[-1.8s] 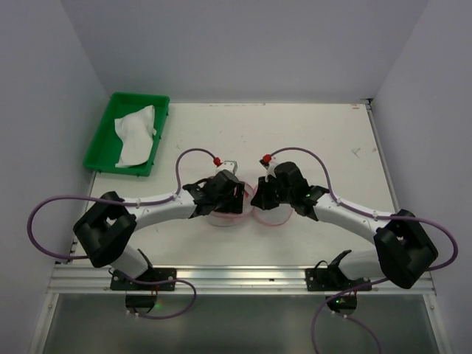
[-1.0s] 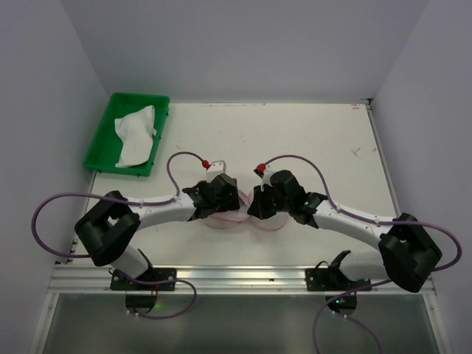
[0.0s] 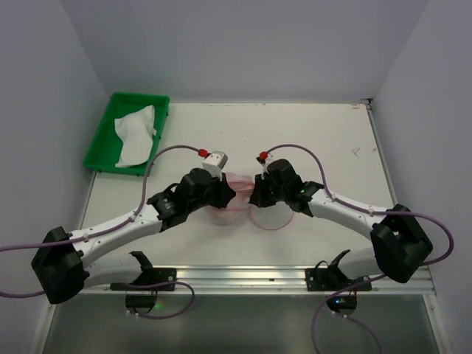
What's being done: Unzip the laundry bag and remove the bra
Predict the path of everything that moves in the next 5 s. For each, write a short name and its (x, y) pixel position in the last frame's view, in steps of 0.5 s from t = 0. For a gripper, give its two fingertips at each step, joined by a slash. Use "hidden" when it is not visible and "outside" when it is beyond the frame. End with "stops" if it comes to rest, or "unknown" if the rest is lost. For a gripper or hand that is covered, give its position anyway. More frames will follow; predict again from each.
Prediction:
white mesh laundry bag with pink trim: (249, 203) (244, 196) (251, 193) (245, 193) (233, 185) (232, 185) (241, 201) (250, 200) stops
pink bra: (232, 196) (236, 190) (253, 194) (249, 179) (243, 168) (234, 167) (239, 167) (225, 139) (175, 106) (134, 117) (131, 143)
robot's left gripper: (235, 193)/(235, 193) (234, 189)/(234, 189) (258, 192)/(258, 192) (250, 171)/(250, 171) (236, 159)/(236, 159) (222, 159)/(222, 159) (245, 159)/(245, 159) (215, 128)/(215, 128) (161, 92)/(161, 91) (102, 99)/(102, 99) (120, 148)/(120, 148)
robot's right gripper: (250, 201)/(250, 201) (252, 203)/(252, 203) (249, 199)/(249, 199) (244, 200)/(244, 200) (242, 193)/(242, 193) (256, 187)/(256, 187) (255, 191)/(255, 191) (263, 199)/(263, 199) (264, 197)/(264, 197) (261, 199)/(261, 199) (263, 203)/(263, 203)

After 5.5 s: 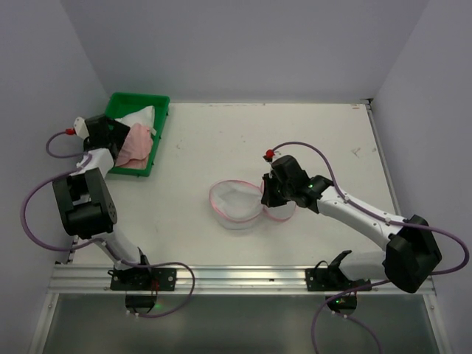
white mesh laundry bag with pink trim: (249, 204) (249, 203) (255, 202) (248, 205) (238, 204) (235, 201) (241, 191) (246, 188) (243, 192) (240, 196) (237, 200)
robot's left gripper: (114, 149)/(125, 129) (168, 150)/(186, 140) (208, 206)/(225, 202) (204, 199)/(206, 198) (193, 201)/(194, 200) (192, 202)/(194, 202) (206, 201)/(206, 201) (224, 195)/(224, 195) (226, 202)/(226, 202) (221, 207)/(224, 206) (207, 212)/(221, 206)
robot's right gripper: (263, 201)/(263, 201) (258, 200)/(264, 199) (255, 188)/(277, 187) (283, 203)/(299, 213) (270, 202)/(283, 212) (274, 209)/(275, 209) (281, 185)/(281, 185) (273, 178)/(273, 178) (238, 202)/(238, 202) (226, 211)/(227, 210) (226, 217)/(229, 216)

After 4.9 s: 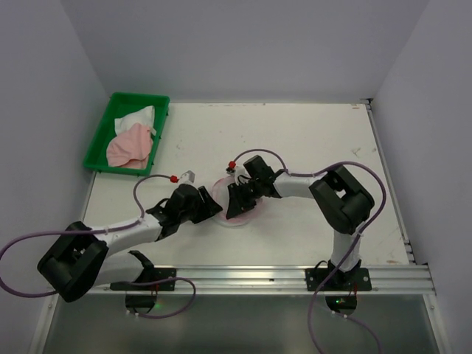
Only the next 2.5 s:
robot's left gripper: (211, 212)/(221, 208) (193, 188)/(213, 179) (153, 164)/(175, 152) (94, 154)/(123, 141) (73, 191)/(103, 177) (82, 195)/(112, 181)
robot's right gripper: (227, 217)/(230, 216) (220, 197)/(233, 190) (290, 139)/(313, 144) (362, 147)/(394, 153) (364, 182)/(396, 183) (359, 185)/(390, 186)

